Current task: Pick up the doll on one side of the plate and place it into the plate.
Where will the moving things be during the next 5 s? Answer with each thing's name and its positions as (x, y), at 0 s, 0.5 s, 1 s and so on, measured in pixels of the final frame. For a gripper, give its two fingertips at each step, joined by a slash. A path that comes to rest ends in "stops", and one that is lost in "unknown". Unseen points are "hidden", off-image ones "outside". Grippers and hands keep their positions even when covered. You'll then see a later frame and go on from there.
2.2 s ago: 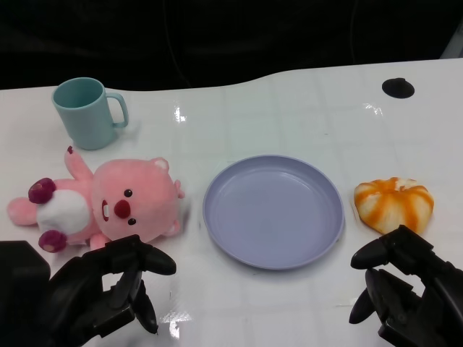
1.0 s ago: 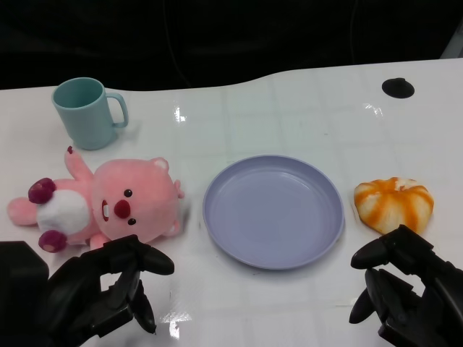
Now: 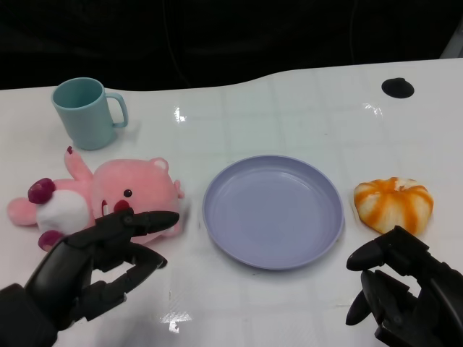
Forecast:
pink plush doll: (103, 203) (103, 203) (103, 203) (103, 203) (103, 203) (103, 201) (102, 200) (101, 197) (99, 196) (99, 198) (108, 194)
left gripper: (166, 263)/(178, 216) (155, 271)/(167, 200) (130, 257)/(142, 181) (105, 243)/(117, 162) (85, 231)/(97, 148) (82, 230)/(95, 156) (80, 228)/(93, 164) (78, 225)/(91, 169) (82, 220)/(88, 172) (88, 222)/(86, 177) (98, 218)/(94, 170)

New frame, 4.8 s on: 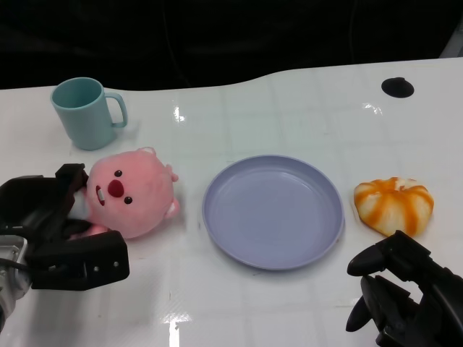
pink plush doll: (101, 200) (118, 186) (129, 166) (178, 165) (239, 167) (270, 171) (280, 182) (274, 194) (268, 201) stops
left gripper: (90, 225)/(87, 178) (109, 209)/(105, 159) (120, 192)/(116, 135) (167, 189)/(168, 132) (222, 190)/(230, 134) (250, 190)/(261, 139) (254, 197)/(271, 150) (260, 187)/(271, 132) (257, 182)/(268, 108) (226, 191)/(238, 116) (194, 229)/(214, 167)

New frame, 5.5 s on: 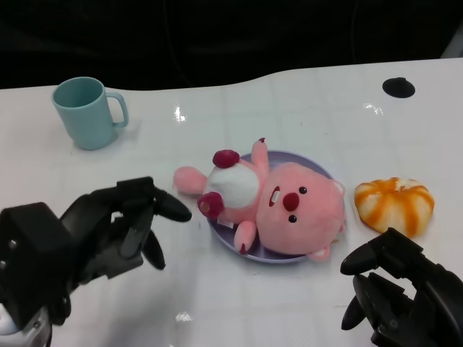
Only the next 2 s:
left gripper: (161, 268)/(190, 217) (156, 306)/(184, 245) (153, 320)/(181, 258) (153, 333)/(179, 271) (153, 333)/(178, 273)

